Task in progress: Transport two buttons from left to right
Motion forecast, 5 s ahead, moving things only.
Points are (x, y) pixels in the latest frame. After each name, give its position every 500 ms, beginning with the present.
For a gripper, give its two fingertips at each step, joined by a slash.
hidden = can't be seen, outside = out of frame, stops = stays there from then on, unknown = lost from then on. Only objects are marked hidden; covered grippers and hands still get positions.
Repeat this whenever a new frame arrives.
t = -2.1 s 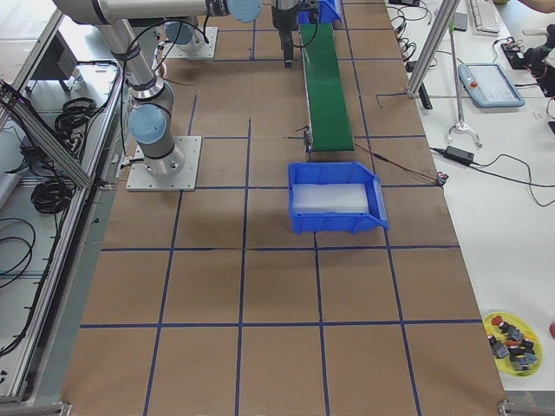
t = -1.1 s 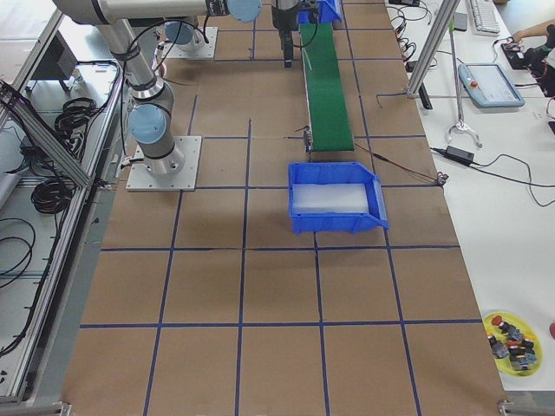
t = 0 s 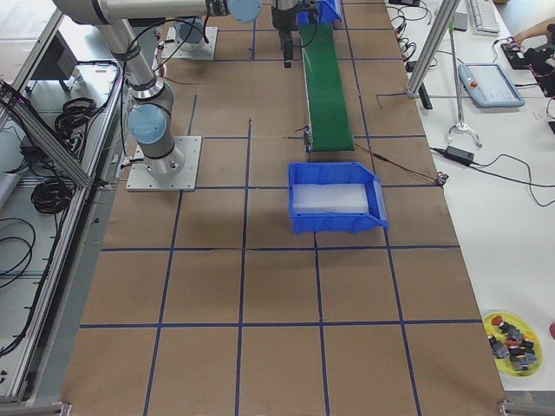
robot's left gripper: outside outside outside outside outside/(291, 6) (295, 3)/(294, 11) (297, 7)/(296, 15) (297, 8)/(296, 16) (297, 9)/(297, 13) outside outside

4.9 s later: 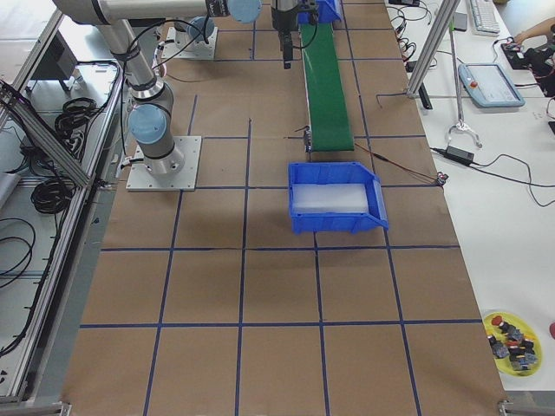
yellow-capped push button: hidden hidden hidden hidden hidden (318, 34) (319, 37) (319, 40) (319, 44) (320, 48) (320, 50)
robot's left gripper: outside outside (321, 11)/(321, 15) (320, 28)/(320, 32) (319, 32)/(320, 36) (324, 20)/(326, 29) outside/(328, 4) outside outside outside outside

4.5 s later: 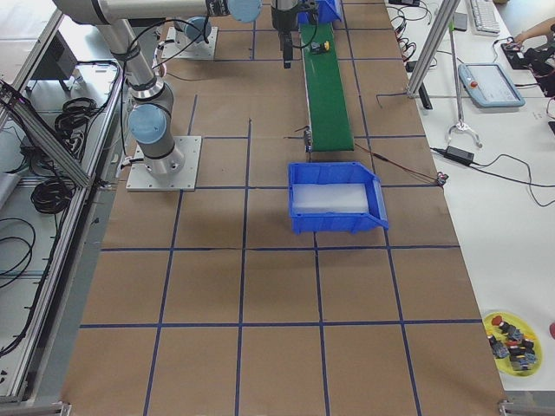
yellow-capped push button: (320, 48) (320, 50) (321, 53) (321, 56) (322, 59) (322, 62) (322, 64) (323, 67) (323, 70) (323, 74) (324, 76)
robot's left gripper: outside outside outside (314, 2)/(314, 10) (313, 8)/(312, 16) (313, 10)/(312, 15) (312, 8)/(312, 12) outside outside outside outside

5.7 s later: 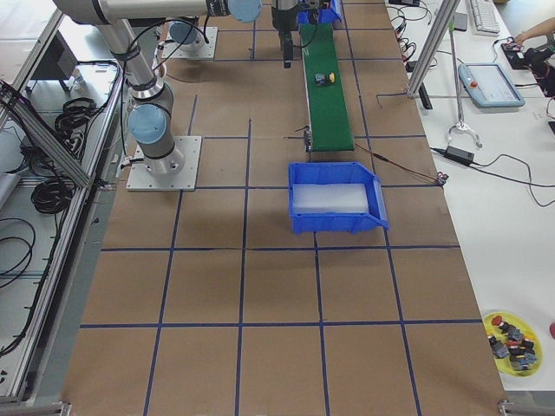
yellow-capped push button: (324, 79) (325, 82) (325, 86) (326, 89) (326, 92) (326, 95) (327, 98) (328, 102) (329, 105) (333, 121) (339, 139)
red-capped push button: (321, 5) (321, 19) (321, 29) hidden hidden hidden hidden hidden hidden hidden hidden
robot's left gripper: (323, 13)/(323, 18) (322, 24)/(322, 29) (322, 31)/(322, 35) (324, 23)/(326, 32) (326, 6)/(328, 16) outside/(328, 6) outside/(325, 2) outside outside outside outside
robot's right gripper: (284, 53)/(287, 69) (281, 59)/(284, 75) (288, 62)/(291, 78) (313, 69)/(315, 86) (333, 72)/(336, 89) (335, 75)/(337, 93) (332, 84)/(334, 102) (330, 89)/(332, 107) (329, 99)/(331, 115) (330, 110)/(331, 117) (344, 118)/(345, 126)

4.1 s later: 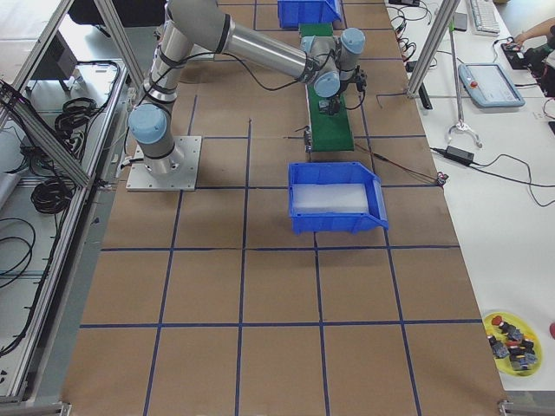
yellow-capped push button: (329, 106) (334, 124) (340, 142) (341, 162) (323, 192) (318, 199) (319, 202) stops
red-capped push button: hidden hidden hidden hidden (324, 56) (325, 59) (326, 62) (326, 64) (326, 67) (327, 71) (327, 74)
robot's right gripper: (329, 100)/(331, 116) (331, 110)/(332, 117) (346, 122)/(347, 131) (341, 164)/(343, 174) (326, 188)/(327, 198) (320, 196)/(321, 205) (317, 199)/(319, 209) (323, 192)/(326, 212) (342, 169)/(348, 190) (355, 118)/(362, 136) (336, 84)/(340, 100)

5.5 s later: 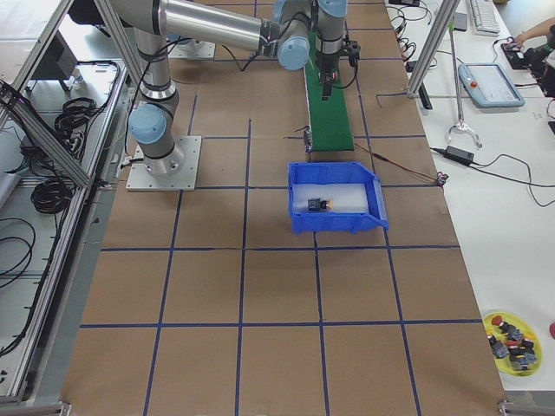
red-capped push button: (328, 77) (329, 81) (329, 84) (330, 88) (330, 91) (331, 95) (332, 99) (332, 103) (333, 107) (334, 112) (344, 118)
robot's right gripper: (323, 82)/(325, 101) (325, 83)/(327, 101) (325, 85)/(327, 103) (324, 88)/(326, 106) (323, 89)/(325, 107) (324, 90)/(325, 108) (326, 92)/(327, 110) (333, 94)/(334, 111) (335, 100)/(335, 117) (334, 105)/(334, 121) (332, 112)/(332, 119)

